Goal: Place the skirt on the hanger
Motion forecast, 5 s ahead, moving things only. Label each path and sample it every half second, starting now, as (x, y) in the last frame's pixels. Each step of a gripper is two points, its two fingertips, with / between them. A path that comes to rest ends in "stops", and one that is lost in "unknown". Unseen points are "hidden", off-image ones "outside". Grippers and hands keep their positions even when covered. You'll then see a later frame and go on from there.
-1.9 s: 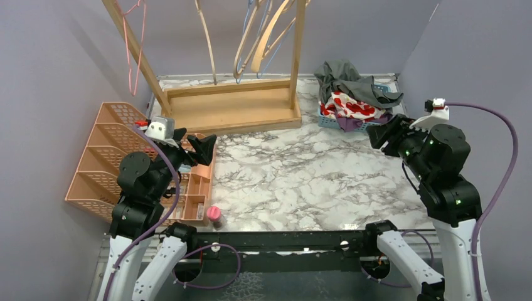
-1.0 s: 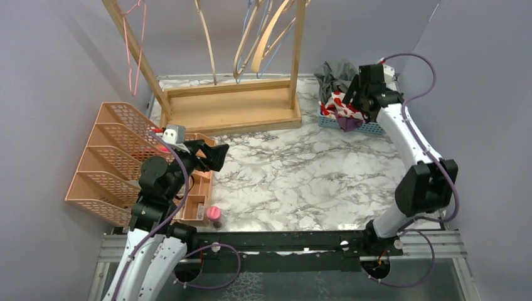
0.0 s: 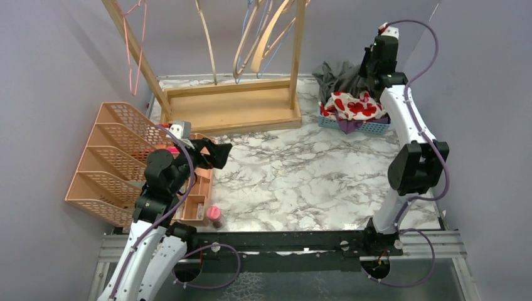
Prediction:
grey pleated skirt: (347, 81) (366, 38) (382, 46) (384, 99) (330, 149) (298, 173) (290, 177) (288, 177) (289, 177) (293, 180) (294, 183)
robot's left gripper: (209, 140)/(231, 144) (205, 137)/(228, 140) (205, 138)/(228, 141) (205, 137)/(228, 140) (205, 137)/(229, 140) (207, 137)/(230, 139) (208, 138)/(231, 140) (226, 156)/(244, 155) (241, 176)/(256, 174) (243, 182)/(257, 181) (244, 183)/(257, 181)
robot's right gripper: (364, 67)/(365, 67) outside outside outside (331, 106)/(331, 106) (274, 143)/(275, 143) (274, 146)/(292, 142) (286, 146)/(307, 146) (299, 151)/(316, 151) (314, 161)/(330, 163) (325, 174)/(325, 174)

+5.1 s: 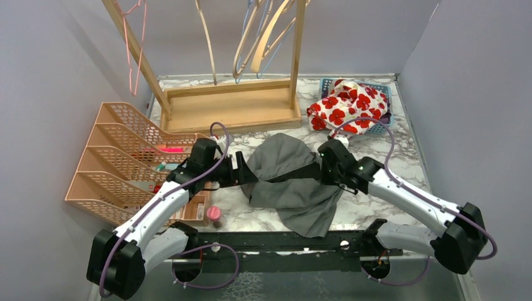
grey pleated skirt: (293, 184) (293, 185) (293, 184) (287, 143) (283, 172) (281, 179) stops
robot's left gripper: (244, 182)/(258, 180) (247, 186)/(261, 183) (252, 178)/(252, 178) (236, 113)/(236, 113) (242, 168)/(242, 168) (236, 179)/(246, 178) (230, 169)/(243, 168) (226, 172)/(241, 170) (210, 134)/(231, 135) (199, 58)/(230, 54) (194, 43)/(213, 38)
robot's right gripper: (322, 178)/(322, 178) (308, 183)/(308, 183) (316, 172)/(316, 172) (342, 114)/(342, 114) (325, 175)/(326, 175) (318, 183)/(331, 189) (310, 173)/(327, 174) (297, 169)/(314, 165) (282, 148)/(297, 143) (277, 152)/(289, 148) (276, 154)/(288, 150)

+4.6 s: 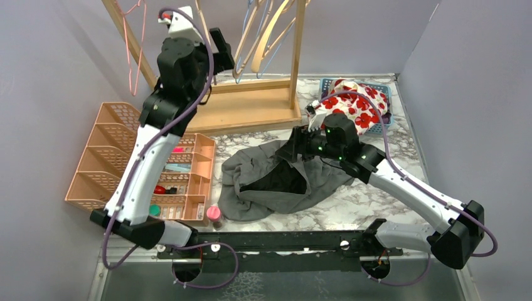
light wooden hanger: (206, 35) (201, 35) (202, 35) (198, 34) (191, 41) (207, 57) (276, 91) (291, 131) (293, 140) (294, 144) (294, 146)
robot's left gripper: (199, 50)/(226, 45) (196, 44)/(215, 39) (202, 41)/(203, 41) (193, 38)/(194, 38) (185, 47)/(187, 47) (192, 85)/(193, 85) (244, 116)/(245, 117) (256, 144)/(256, 145) (257, 150)/(257, 151) (254, 154)/(254, 156) (253, 157)/(254, 158)
robot's right gripper: (276, 153)/(288, 149) (276, 154)/(288, 150) (276, 154)/(288, 151) (278, 156)/(290, 153) (282, 155)/(294, 152) (292, 145)/(301, 130) (304, 148)/(305, 124) (298, 128)/(305, 108) (277, 141)/(279, 126) (290, 151)/(288, 133) (286, 143)/(285, 141)

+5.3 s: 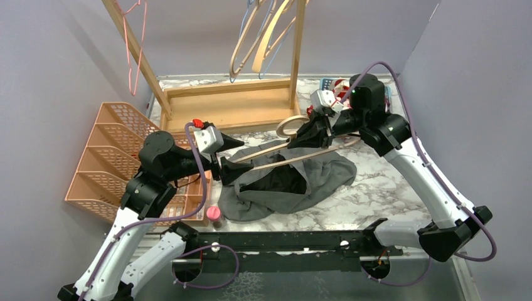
grey pleated skirt: (281, 179) (281, 179) (281, 179) (281, 179) (279, 178) (276, 177) (274, 176) (273, 176) (273, 175) (271, 179) (272, 167)
light wooden hanger: (293, 149) (303, 159) (313, 162) (318, 164) (318, 163) (314, 161) (306, 159) (293, 165) (294, 163) (288, 167) (293, 156)
robot's left gripper: (246, 145)/(254, 165) (231, 164)/(247, 166) (230, 185)/(245, 184) (240, 193)/(240, 193) (244, 163)/(244, 163) (243, 161)/(243, 161) (244, 158)/(244, 158) (251, 162)/(251, 162) (254, 158)/(254, 158) (275, 158)/(276, 158) (258, 130)/(273, 140)
robot's right gripper: (287, 144)/(287, 143) (294, 153)/(294, 152) (303, 157)/(303, 156) (310, 158)/(310, 157) (309, 160)/(309, 159) (306, 157)/(306, 156) (299, 155)/(299, 154) (288, 159)/(288, 158) (290, 157)/(290, 156) (277, 164)/(277, 164) (287, 151)/(287, 150)

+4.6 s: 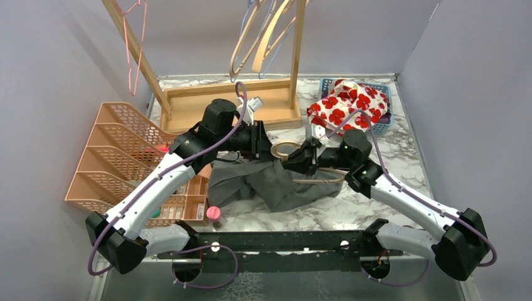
grey pleated skirt: (271, 180) (272, 164) (272, 148) (269, 148) (270, 156) (274, 163) (274, 166) (273, 167) (269, 170) (263, 175) (264, 176)
light wooden hanger: (287, 168) (294, 153) (301, 139) (307, 136) (308, 142) (306, 147) (305, 148) (305, 149) (303, 155) (301, 155) (298, 155)
robot's left gripper: (277, 155)/(280, 155) (247, 117)/(265, 130) (225, 115)/(246, 129) (208, 109)/(232, 117) (224, 123)/(224, 123) (227, 123)/(242, 133) (236, 135)/(245, 147) (236, 133)/(236, 133) (229, 129)/(234, 136) (224, 121)/(239, 143) (257, 136)/(263, 152)
robot's right gripper: (278, 164)/(278, 164) (288, 146)/(288, 145) (297, 119)/(298, 118) (304, 121)/(305, 120) (301, 130)/(302, 129) (299, 133)/(299, 133) (297, 138)/(297, 137) (297, 138)/(297, 138) (297, 148)/(297, 148) (295, 147)/(295, 146) (291, 150)/(291, 149)

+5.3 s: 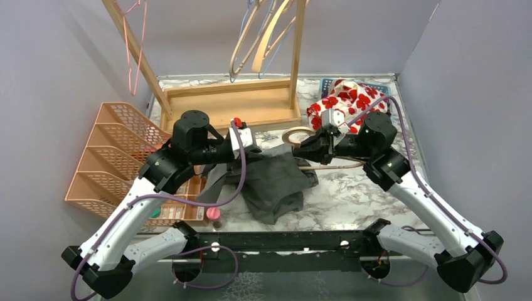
grey pleated skirt: (263, 180) (261, 181) (256, 177) (251, 171) (249, 172) (248, 175) (252, 173) (255, 168) (258, 164) (258, 156) (272, 159)
light wooden hanger: (295, 156) (292, 157) (283, 146) (273, 134) (267, 136) (265, 139) (262, 141) (259, 143) (262, 143) (273, 133) (283, 133)
robot's left gripper: (263, 154)/(264, 157) (269, 155)/(270, 162) (269, 157)/(269, 158) (251, 139)/(251, 141) (246, 143)/(246, 145) (244, 146)/(244, 147) (242, 147)/(243, 149) (237, 157)/(238, 158) (237, 158)/(238, 160) (247, 148)/(248, 149) (257, 131)/(257, 132)
robot's right gripper: (289, 152)/(289, 151) (285, 156)/(285, 155) (288, 161)/(287, 150) (307, 154)/(312, 137) (311, 149)/(320, 152) (297, 154)/(304, 163) (300, 159)/(300, 159) (319, 122)/(319, 122) (324, 118)/(324, 118) (310, 124)/(310, 124) (317, 114)/(317, 114)

